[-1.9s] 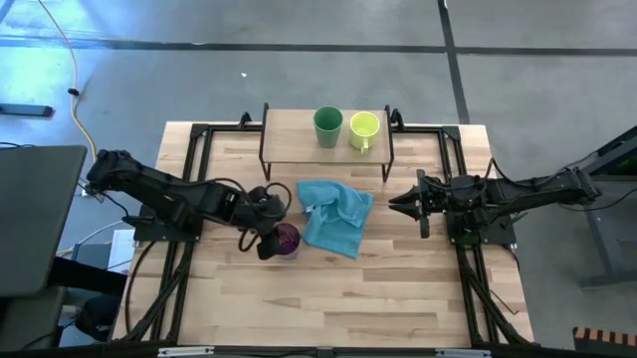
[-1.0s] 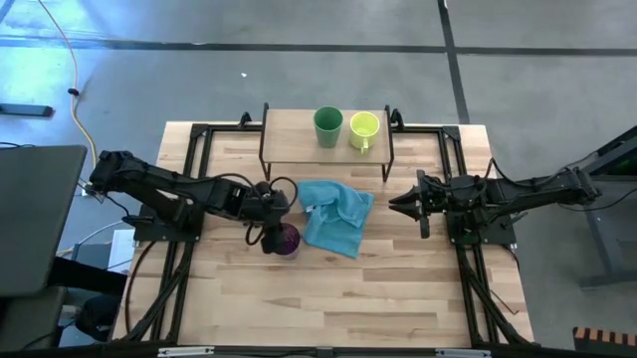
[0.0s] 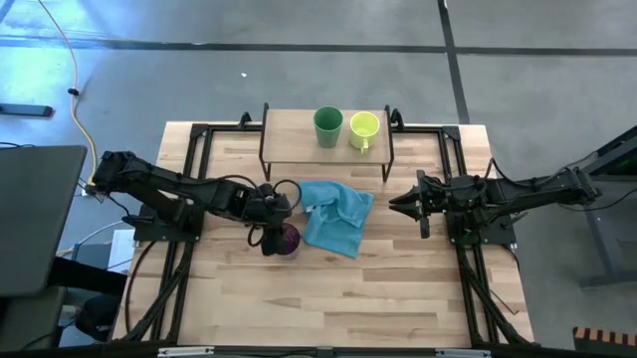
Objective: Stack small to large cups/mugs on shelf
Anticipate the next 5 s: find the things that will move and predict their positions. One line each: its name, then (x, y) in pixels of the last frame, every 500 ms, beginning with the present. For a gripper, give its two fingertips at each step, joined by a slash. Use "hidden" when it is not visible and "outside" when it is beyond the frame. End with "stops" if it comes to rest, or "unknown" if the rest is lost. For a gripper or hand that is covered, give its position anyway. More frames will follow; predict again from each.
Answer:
purple translucent cup: (286, 242) (286, 242) (286, 242) (286, 242) (289, 241) (289, 241) (290, 233) (291, 221) (291, 190) (288, 160) (286, 140)
robot's left gripper: (284, 218)/(287, 230) (286, 220)/(288, 232) (287, 221)/(288, 228) (287, 223)/(288, 226) (288, 224)/(288, 225) (288, 225)/(288, 226) (287, 222)/(287, 222) (289, 207)/(289, 207) (287, 174)/(288, 175) (282, 143)/(283, 143) (277, 121)/(277, 121)

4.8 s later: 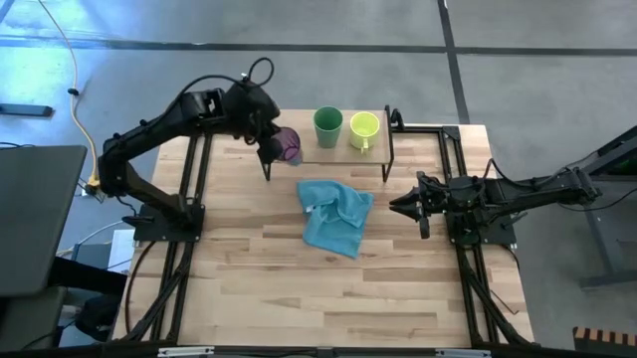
purple translucent cup: (287, 146) (286, 131) (285, 119) (287, 112) (287, 114) (287, 116) stops
robot's left gripper: (279, 130)/(279, 130) (274, 110)/(274, 110) (272, 103)/(272, 103) (274, 97)/(274, 97) (276, 96)/(276, 96) (277, 100)/(277, 100) stops

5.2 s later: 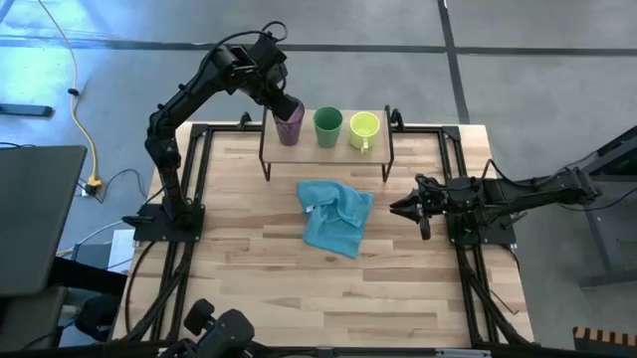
robot's left gripper: (279, 102)/(279, 102) (278, 100)/(281, 103) (277, 101)/(283, 105) (275, 99)/(284, 106) (275, 101)/(287, 111) (274, 101)/(286, 111) (269, 93)/(282, 103) (261, 87)/(274, 98) (248, 83)/(260, 95) (232, 82)/(244, 93) (222, 98)/(229, 112)

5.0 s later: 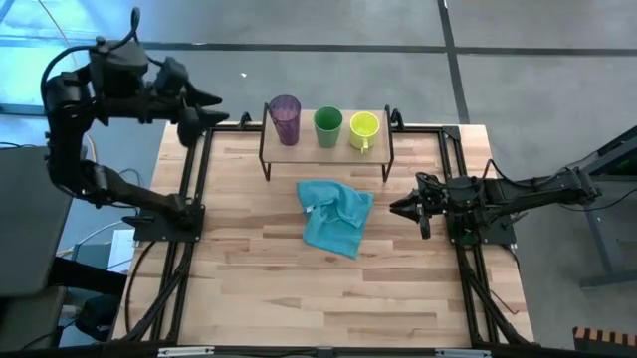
robot's left gripper: (222, 98)/(229, 112) (250, 127)/(254, 148) (256, 162)/(254, 186) (261, 183)/(258, 207) (267, 169)/(264, 192) (268, 181)/(264, 201) (254, 180)/(251, 198) (255, 184)/(252, 201) stops
robot's right gripper: (389, 210)/(389, 207) (389, 203)/(388, 199) (398, 192)/(397, 187) (411, 186)/(410, 181) (411, 186)/(410, 181) (412, 188)/(412, 183) (412, 191)/(412, 187) (406, 197)/(406, 193) (404, 202)/(403, 199) (402, 196)/(401, 193) (401, 203)/(400, 199)

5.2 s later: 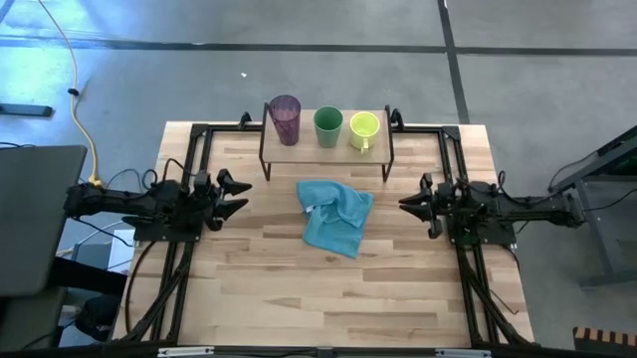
robot's left gripper: (252, 187)/(249, 200) (256, 196)/(254, 209) (257, 199)/(256, 211) (257, 200)/(254, 215) (255, 203)/(252, 221) (257, 208)/(253, 225) (257, 209)/(253, 225) (256, 205)/(252, 222) (256, 198)/(254, 215) (257, 200)/(256, 217) (257, 205)/(255, 223)

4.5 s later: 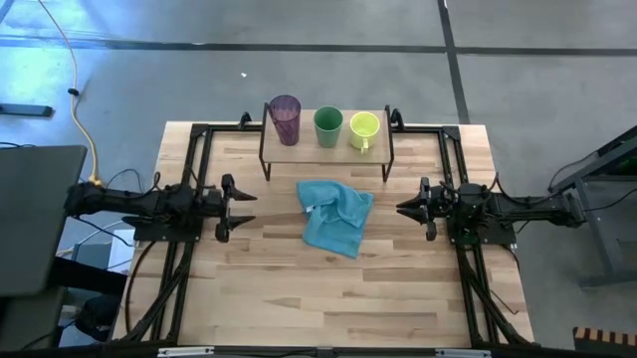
robot's left gripper: (257, 200)/(256, 217) (257, 205)/(255, 223) (253, 201)/(252, 220) (245, 196)/(244, 216) (236, 186)/(237, 206) (235, 190)/(235, 211) (231, 197)/(231, 218) (232, 210)/(228, 231) (234, 227)/(225, 246) (244, 220)/(237, 239) (248, 203)/(243, 222)

